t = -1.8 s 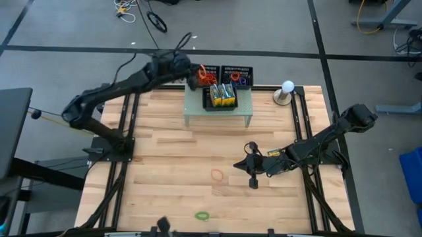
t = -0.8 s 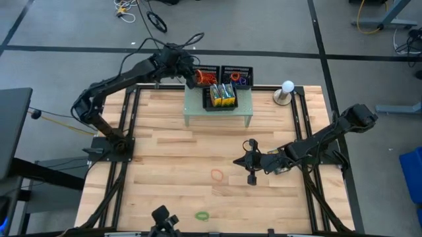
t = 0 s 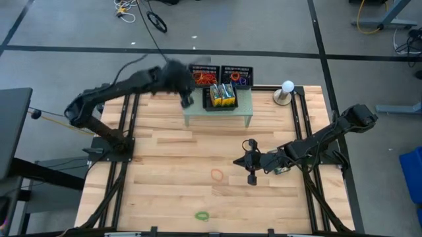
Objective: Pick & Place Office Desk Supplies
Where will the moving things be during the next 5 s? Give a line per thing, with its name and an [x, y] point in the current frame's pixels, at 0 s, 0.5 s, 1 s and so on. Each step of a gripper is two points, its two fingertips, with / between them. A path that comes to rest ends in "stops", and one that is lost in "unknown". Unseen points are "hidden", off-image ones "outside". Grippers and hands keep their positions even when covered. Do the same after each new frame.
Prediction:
yellow battery pack: [279, 162] [279, 162] [279, 162] [279, 162] [272, 164] [264, 166] [257, 169] [249, 173] [240, 177] [231, 182] [229, 180]
robot's left gripper: [192, 83]/[194, 87] [197, 135]/[197, 136] [194, 149]/[194, 149] [194, 149]/[194, 150] [195, 149]/[194, 150] [195, 149]/[194, 150] [195, 150]/[194, 150] [194, 151]/[194, 152] [199, 158]/[198, 162] [198, 161]/[197, 170] [209, 164]/[208, 175]
robot's right gripper: [233, 163]/[233, 162] [245, 161]/[245, 159] [277, 153]/[278, 146] [279, 157]/[279, 151] [273, 155]/[273, 155] [268, 160]/[269, 154] [262, 161]/[262, 160] [253, 166]/[253, 166] [245, 177]/[245, 176] [237, 178]/[237, 178] [234, 183]/[234, 183]

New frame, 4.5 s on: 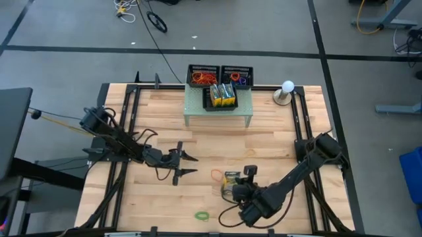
yellow battery pack: [231, 182] [229, 180] [226, 178] [224, 176] [218, 175] [196, 161] [187, 149] [183, 129] [183, 116] [184, 109] [187, 103]
robot's left gripper: [198, 161]/[197, 170] [209, 164]/[208, 175] [218, 175]/[217, 187] [220, 175]/[220, 185] [219, 177]/[219, 180] [193, 160]/[193, 163] [184, 148]/[183, 151] [185, 131]/[184, 134] [185, 117]/[184, 119] [185, 115]/[184, 117] [185, 107]/[183, 112]
robot's right gripper: [237, 178]/[237, 178] [234, 183]/[234, 183] [232, 179]/[232, 179] [229, 176]/[229, 176] [227, 182]/[229, 177] [213, 179]/[215, 169] [192, 145]/[195, 135] [189, 133]/[192, 119] [186, 122]/[189, 111] [186, 117]/[187, 110] [185, 110]/[187, 105]

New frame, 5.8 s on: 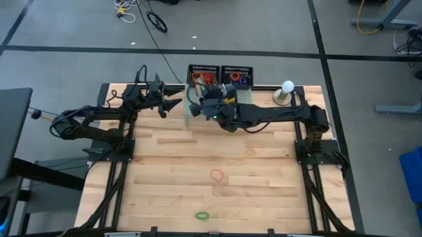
yellow battery pack: [200, 88] [202, 90] [205, 92] [207, 95] stops
yellow rubber band: [241, 157] [241, 157] [241, 157] [241, 157] [241, 157] [241, 157] [241, 157] [240, 157] [230, 160] [222, 163] [218, 165]
robot's left gripper: [181, 90]/[181, 99] [181, 90]/[182, 99] [181, 90]/[182, 98] [181, 90]/[182, 98] [183, 96]/[183, 104] [190, 131]/[190, 131] [195, 159]/[195, 159] [201, 161]/[201, 161] [212, 161]/[211, 165] [218, 160]/[217, 170] [218, 162]/[218, 163]
robot's right gripper: [201, 88]/[206, 86] [206, 86]/[211, 85] [206, 88]/[210, 87] [203, 90]/[211, 87] [209, 94]/[210, 93] [223, 146]/[223, 146] [233, 165]/[235, 160] [239, 161]/[239, 157] [231, 164]/[231, 164] [226, 164]/[226, 163] [224, 165]/[224, 164]

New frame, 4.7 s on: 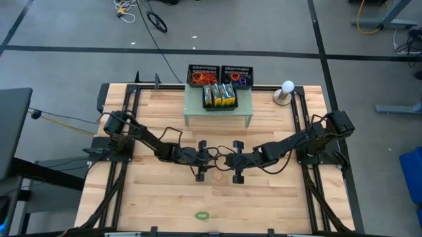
yellow rubber band: [220, 163] [213, 157] [194, 115] [198, 83] [203, 76] [200, 78] stops
robot's left gripper: [218, 160]/[218, 167] [215, 160]/[215, 160] [196, 120]/[196, 120] [192, 63]/[192, 63] [198, 67]/[199, 67] [190, 70]/[194, 75] [181, 75]/[183, 79] [188, 125]/[188, 126] [186, 141]/[186, 142] [188, 142]/[188, 143] [188, 145]/[188, 146]
robot's right gripper: [225, 164]/[225, 164] [224, 166]/[224, 163] [226, 168]/[226, 165] [226, 166]/[226, 165] [225, 165]/[225, 165] [224, 166]/[224, 165] [224, 165]/[224, 165] [223, 165]/[223, 165] [224, 173]/[225, 169] [221, 180]/[224, 170] [219, 178]/[220, 175]

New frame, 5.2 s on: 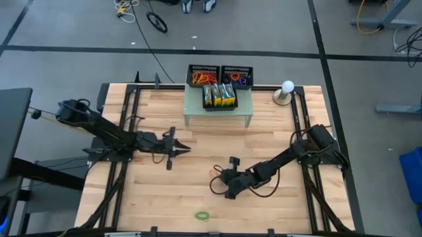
orange rubber band: [216, 174] [214, 174] [213, 173] [206, 164] [195, 131] [196, 87] [203, 73] stops
robot's left gripper: [190, 149]/[190, 150] [209, 166]/[207, 175] [213, 166]/[211, 175] [207, 164]/[207, 164] [194, 134]/[194, 134] [190, 77]/[190, 77] [200, 71]/[201, 72] [189, 81]/[192, 88] [187, 154]/[187, 155] [191, 195]/[190, 200] [202, 210]/[201, 219]
robot's right gripper: [219, 176]/[219, 176] [218, 173]/[218, 173] [214, 172]/[214, 171] [214, 172]/[214, 170] [214, 171]/[215, 167] [214, 171]/[214, 170] [214, 171]/[214, 171] [215, 172]/[215, 172] [214, 176]/[214, 176] [215, 182]/[215, 182] [215, 183]/[215, 183]

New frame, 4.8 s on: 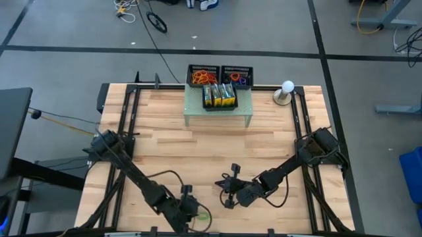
green hair tie: [202, 216] [203, 215] [197, 209] [197, 209] [197, 208] [200, 198] [206, 182] [207, 182] [208, 182] [219, 162] [253, 97]
robot's left gripper: [199, 206]/[198, 214] [203, 206]/[202, 213] [199, 201]/[199, 202] [197, 205]/[196, 208] [196, 202]/[192, 214] [195, 205]/[195, 206] [201, 182]/[201, 183] [202, 181]/[202, 182] [203, 179]/[203, 181] [196, 170]/[198, 177] [199, 158]/[198, 160]
robot's right gripper: [215, 183]/[215, 183] [215, 183]/[215, 183] [215, 184]/[215, 184] [214, 190]/[215, 183] [213, 190]/[215, 182] [213, 190]/[215, 182] [212, 191]/[215, 182] [208, 185]/[211, 177] [207, 182]/[208, 179] [215, 169]/[215, 168] [248, 99]/[249, 99]

